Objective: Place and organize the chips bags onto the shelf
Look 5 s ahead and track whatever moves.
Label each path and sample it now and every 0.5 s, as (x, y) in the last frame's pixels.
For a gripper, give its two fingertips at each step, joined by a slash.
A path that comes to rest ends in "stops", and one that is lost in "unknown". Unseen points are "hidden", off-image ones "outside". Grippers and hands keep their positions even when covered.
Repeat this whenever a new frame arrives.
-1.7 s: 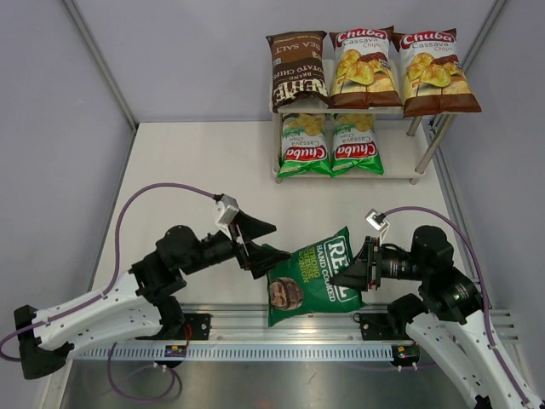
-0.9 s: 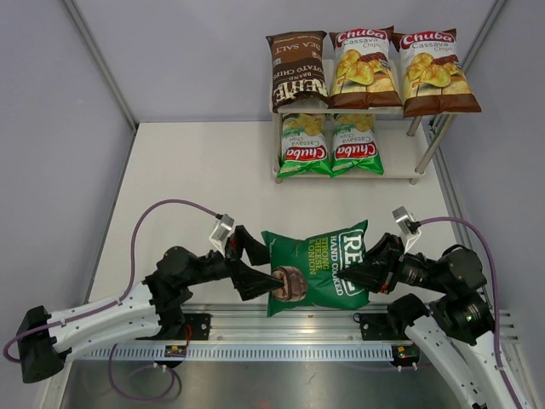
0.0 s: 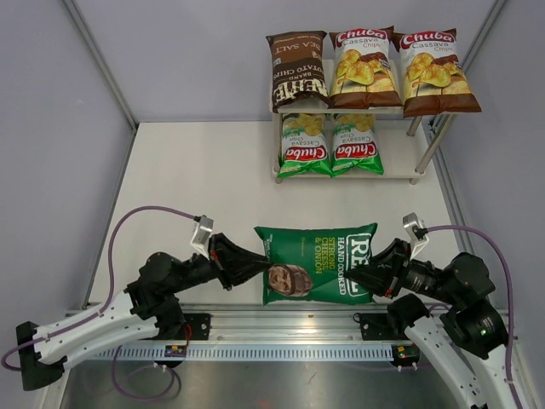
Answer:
dark green REAL chips bag: (317, 265) (339, 229) (363, 184) (385, 158) (398, 146) (403, 133) (406, 123) (402, 131) (399, 142) stops
robot's left gripper: (270, 259)/(270, 261) (231, 233)/(250, 237) (214, 237)/(244, 238) (210, 235)/(240, 238) (207, 235)/(237, 239) (208, 235)/(238, 241) (206, 236)/(235, 242) stops
robot's right gripper: (345, 271)/(346, 268) (350, 236)/(351, 235) (365, 185)/(367, 186) (389, 161)/(390, 164) (406, 150)/(406, 152) (411, 140)/(410, 142) (410, 123)/(410, 124) (407, 132)/(407, 133) (400, 147)/(401, 149) (396, 159)/(398, 166) (394, 154)/(397, 163)

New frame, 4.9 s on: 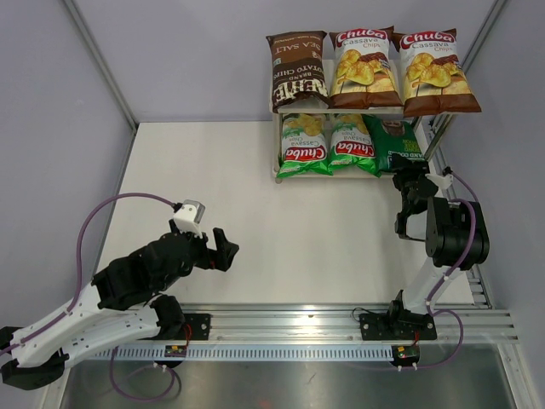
robot's left gripper: (208, 238)/(237, 245) (207, 238)/(236, 245) (207, 237)/(236, 244) (207, 237)/(236, 244) (192, 234)/(225, 236) (155, 218)/(184, 205) (138, 226)/(171, 217) (141, 228)/(174, 224) stops
robot's right gripper: (395, 154)/(398, 163) (394, 155)/(396, 161) (391, 156)/(393, 162) (390, 155)/(394, 166) (400, 155)/(406, 176) (386, 170)/(404, 185) (368, 206)/(397, 209) (394, 219)/(428, 219) (400, 221)/(436, 221) (397, 222)/(432, 222) (395, 221)/(431, 222)

